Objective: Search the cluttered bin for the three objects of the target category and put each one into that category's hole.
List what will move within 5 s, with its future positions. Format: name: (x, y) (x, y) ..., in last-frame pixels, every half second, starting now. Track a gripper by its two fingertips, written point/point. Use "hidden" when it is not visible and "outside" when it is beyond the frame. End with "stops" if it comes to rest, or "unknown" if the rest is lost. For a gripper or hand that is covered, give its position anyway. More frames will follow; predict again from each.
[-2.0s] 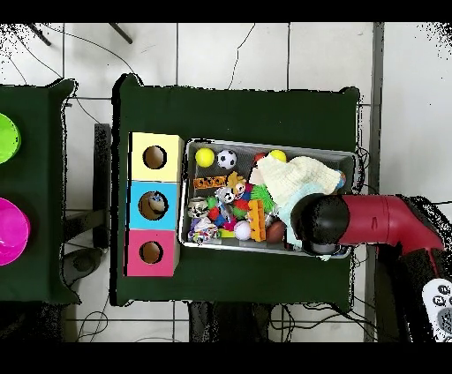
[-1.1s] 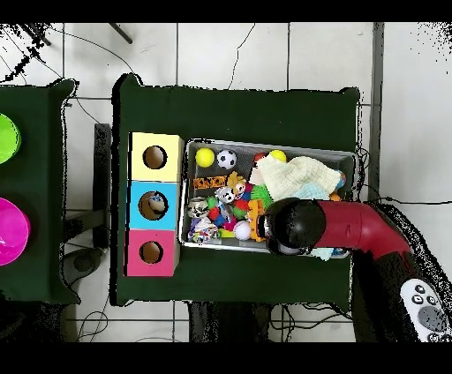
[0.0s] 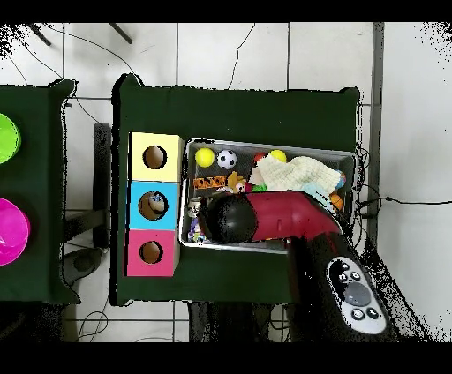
gripper: (216, 201)/(231, 199) (185, 192)/(199, 188) (193, 195)/(206, 192) (206, 192)/(220, 189) (214, 191)/(229, 189) (218, 190)/(233, 188) (225, 190)/(240, 188) (227, 197)/(241, 195) (222, 208)/(235, 205) (222, 207)/(235, 204) (228, 199)/(228, 199)

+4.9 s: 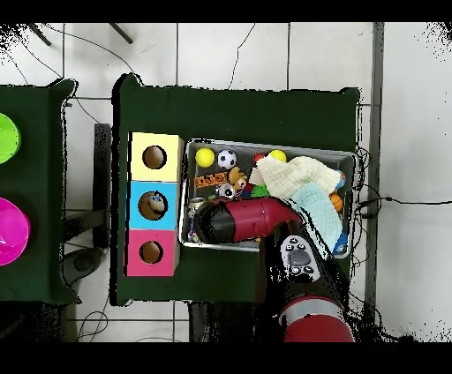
gripper: (225, 203)/(232, 202) (228, 198)/(228, 198) (231, 196)/(231, 196) (245, 208)/(245, 208) (254, 210)/(258, 210) (246, 200)/(261, 199) (232, 182)/(247, 180) (221, 178)/(235, 176) (218, 180)/(233, 178) (217, 182)/(231, 181) (215, 187)/(229, 185)

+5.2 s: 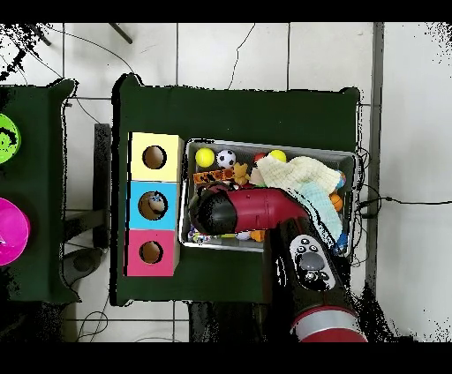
gripper: (215, 187)/(229, 185) (218, 186)/(232, 184) (226, 182)/(240, 181) (226, 183)/(240, 181) (225, 191)/(239, 189) (226, 197)/(239, 194) (228, 196)/(239, 194) (234, 195)/(234, 195) (234, 195)/(234, 195) (245, 195)/(245, 195) (251, 194)/(259, 194)

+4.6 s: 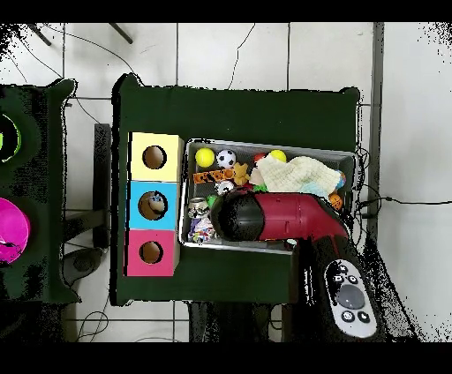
gripper: (248, 195)/(248, 195) (248, 194)/(262, 194) (243, 195)/(258, 194) (232, 188)/(246, 186) (227, 192)/(240, 190) (227, 192)/(240, 191) (224, 194)/(238, 193) (219, 203)/(232, 202) (218, 208)/(231, 206) (226, 208)/(228, 207) (230, 206)/(232, 206)

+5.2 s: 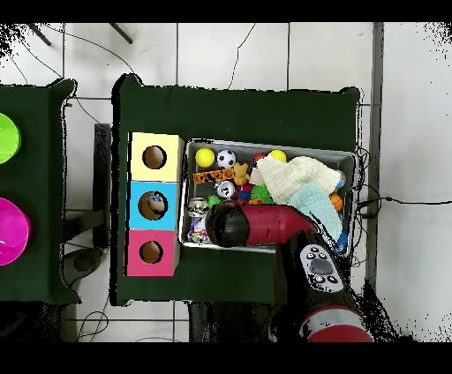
small crushed plastic bottle: hidden hidden hidden (168, 171) (157, 173) (153, 197) (150, 199) hidden hidden (155, 205) (155, 205)
gripper: (233, 207)/(234, 207) (234, 201)/(236, 201) (213, 188)/(215, 188) (178, 175)/(180, 175) (161, 174)/(163, 174) (154, 194)/(156, 194) (151, 199)/(153, 199) (145, 201)/(159, 201) (144, 203)/(159, 204) (144, 206)/(159, 207) (144, 216)/(160, 216)

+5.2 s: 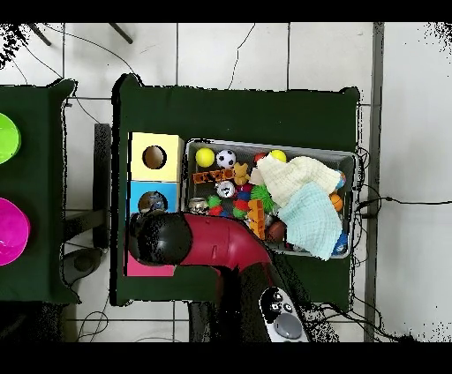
gripper: (147, 219)/(164, 219) (189, 204)/(205, 206) (234, 193)/(249, 195) (271, 187)/(285, 189) (294, 179)/(309, 181) (300, 171)/(314, 173) (296, 170)/(309, 171) (293, 176)/(300, 176) stops

